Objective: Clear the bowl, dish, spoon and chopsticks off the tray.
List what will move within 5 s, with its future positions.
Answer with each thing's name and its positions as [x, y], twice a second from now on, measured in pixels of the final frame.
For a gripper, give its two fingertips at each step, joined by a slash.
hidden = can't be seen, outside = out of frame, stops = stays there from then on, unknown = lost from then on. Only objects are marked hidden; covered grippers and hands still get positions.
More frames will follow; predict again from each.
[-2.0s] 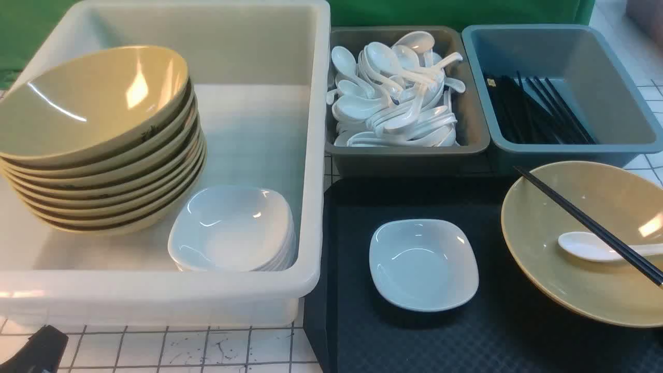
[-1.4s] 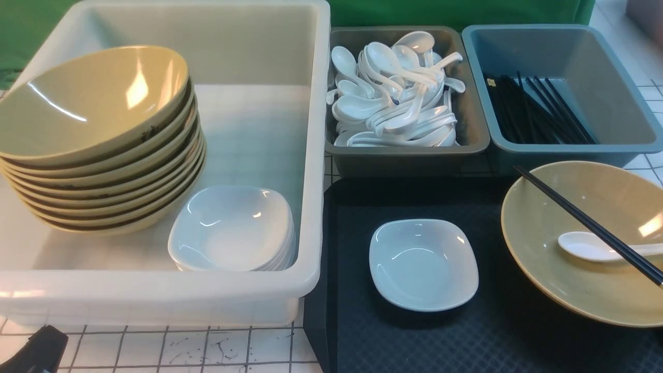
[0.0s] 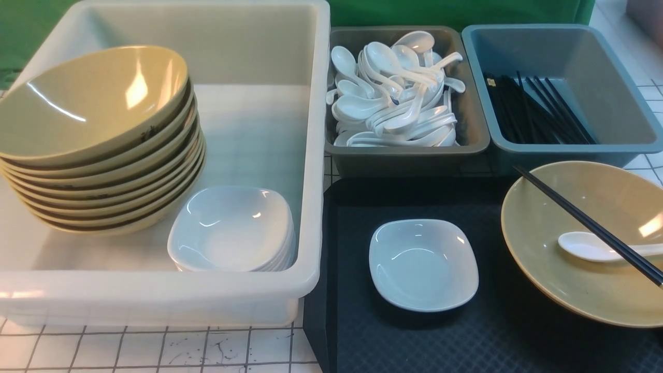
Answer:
black chopsticks: [595, 229] [595, 229] [595, 229] [595, 229] [595, 229] [595, 229] [588, 173] [582, 118] [576, 62] [543, 65] [532, 102]
robot's left gripper: outside [22, 245]/[22, 245] [214, 290]/[214, 290] [334, 297]/[334, 297] [340, 233]/[340, 233] [339, 238]/[339, 238] [339, 236]/[340, 236] [340, 232]/[340, 232] [341, 148]/[341, 148] [333, 95]/[333, 95] [336, 142]/[336, 142]
robot's right gripper: outside outside outside [622, 218]/[629, 213] [632, 207]/[652, 195] [602, 217]/[638, 193] [598, 232]/[619, 217] [628, 182]/[635, 180] [577, 46]/[584, 47] [550, 56]/[559, 57] [561, 36]/[589, 37]

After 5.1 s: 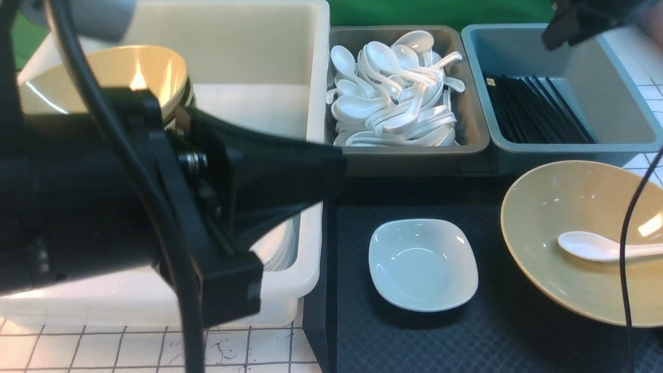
white soup spoon: [607, 248] [607, 248] [607, 248] [607, 248] [607, 243] [607, 218] [527, 158] [448, 98] [400, 63] stops
robot's left gripper: [334, 167]/[334, 167] [332, 194]/[332, 195] [332, 196]/[332, 196] [331, 200]/[331, 200] [331, 206]/[332, 206] [332, 210]/[332, 210] [273, 97]/[273, 98] [240, 75]/[240, 75] [242, 87]/[242, 87] [279, 141]/[279, 141] [313, 185]/[314, 185]
robot's right gripper: [571, 14]/[591, 12] [628, 179]/[646, 163] [628, 219]/[646, 181] [630, 234]/[645, 197] [630, 239]/[638, 220] [636, 214]/[644, 205] outside outside outside outside [561, 257]/[587, 236]

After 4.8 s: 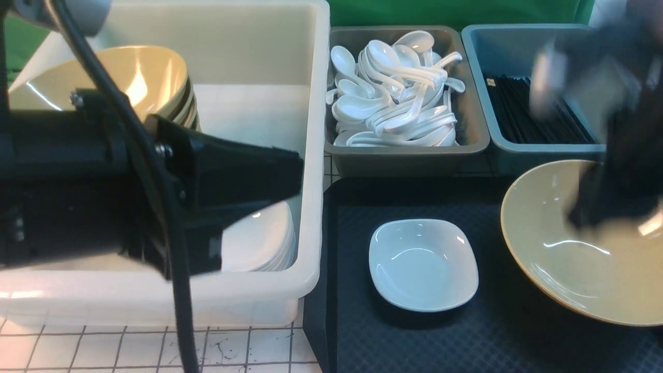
large tan bowl: [599, 243] [599, 243] [597, 227] [477, 70] [218, 13] [84, 45] [87, 76] [89, 92] stops
robot's left gripper: [292, 172]/[292, 172] [327, 181]/[327, 181] [305, 202]/[305, 202] [205, 146]/[206, 146] outside outside outside outside [86, 194]/[86, 194] [315, 200]/[315, 200] [456, 294]/[456, 295]
robot's right gripper: [574, 164]/[585, 157] [509, 253]/[545, 222] [523, 247]/[534, 235] [475, 37]/[478, 33] outside [121, 46]/[121, 40] [116, 55]/[121, 21] outside outside outside outside

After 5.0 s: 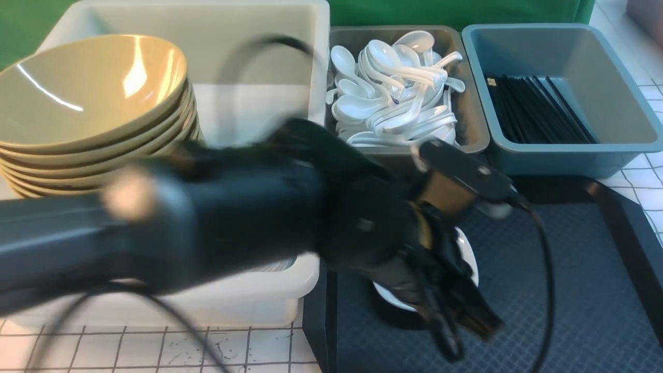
small white dish: [424, 265] [424, 265] [420, 256] [464, 202] [304, 194] [233, 209] [230, 222] stops
robot's left gripper: [456, 294]/[456, 295] [439, 284]/[463, 320] [444, 281]/[453, 295] [509, 235]/[510, 236] [330, 171]/[331, 172] [248, 212]/[249, 213] [259, 227]/[263, 234] [246, 192]/[284, 243] [231, 292]/[232, 293] [200, 346]/[200, 346] outside

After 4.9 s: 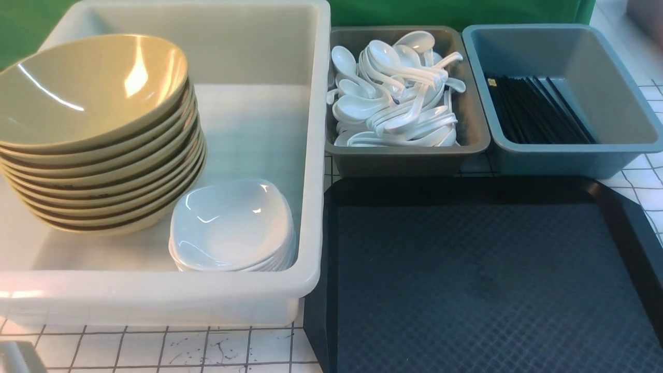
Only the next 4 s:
robot's left gripper: outside outside outside outside outside [98, 308]/[98, 308] [55, 338]/[55, 338] [66, 339]/[66, 339] [66, 339]/[66, 339]

